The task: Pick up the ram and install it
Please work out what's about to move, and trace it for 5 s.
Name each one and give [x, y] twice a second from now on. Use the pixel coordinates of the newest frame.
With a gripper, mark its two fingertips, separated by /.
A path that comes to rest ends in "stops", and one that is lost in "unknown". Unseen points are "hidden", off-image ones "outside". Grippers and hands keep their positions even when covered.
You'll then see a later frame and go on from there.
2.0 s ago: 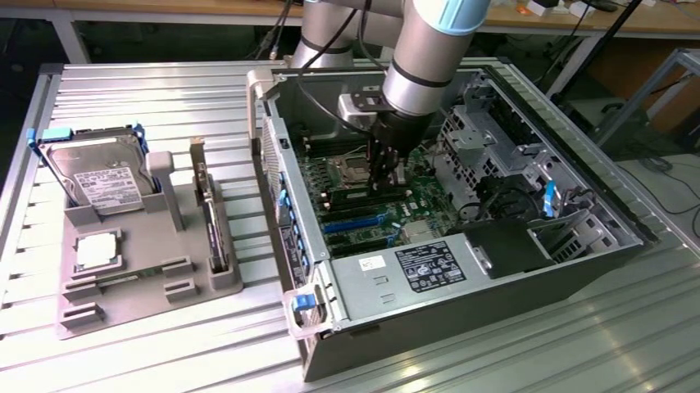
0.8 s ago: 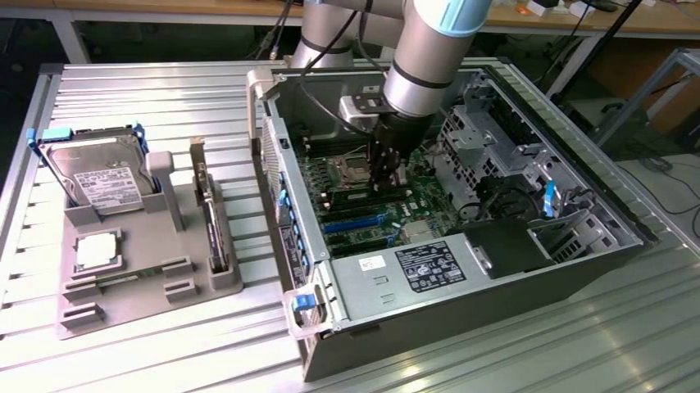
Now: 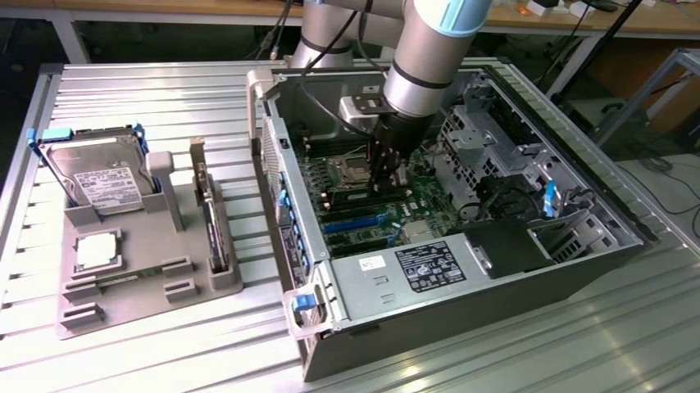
gripper: [372, 193]/[373, 195] [372, 194]/[373, 196] [372, 195]/[372, 197] [370, 192]/[374, 200] [373, 178]/[377, 186] [378, 165]/[379, 165] [378, 165]/[379, 165] [385, 164]/[385, 165] [401, 168]/[401, 168] [400, 176]/[400, 176] [401, 181]/[401, 182]

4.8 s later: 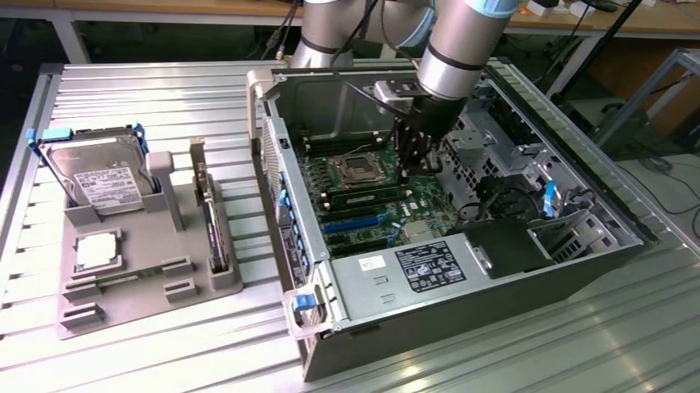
gripper: [399, 181]/[400, 181] [401, 183]/[401, 183] [401, 186]/[401, 187] [398, 182]/[399, 182] [383, 187]/[383, 187] [373, 189]/[373, 189] [356, 184]/[356, 184] [341, 188]/[341, 188] [339, 193]/[339, 193] [338, 198]/[338, 198] [338, 199]/[338, 199]

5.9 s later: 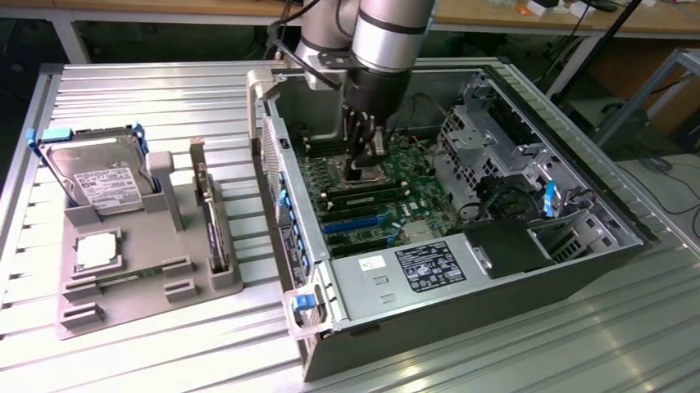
gripper: [350, 178]/[350, 178] [373, 174]/[373, 175] [390, 172]/[390, 172] [406, 159]/[407, 159] [411, 149]/[411, 149] stops

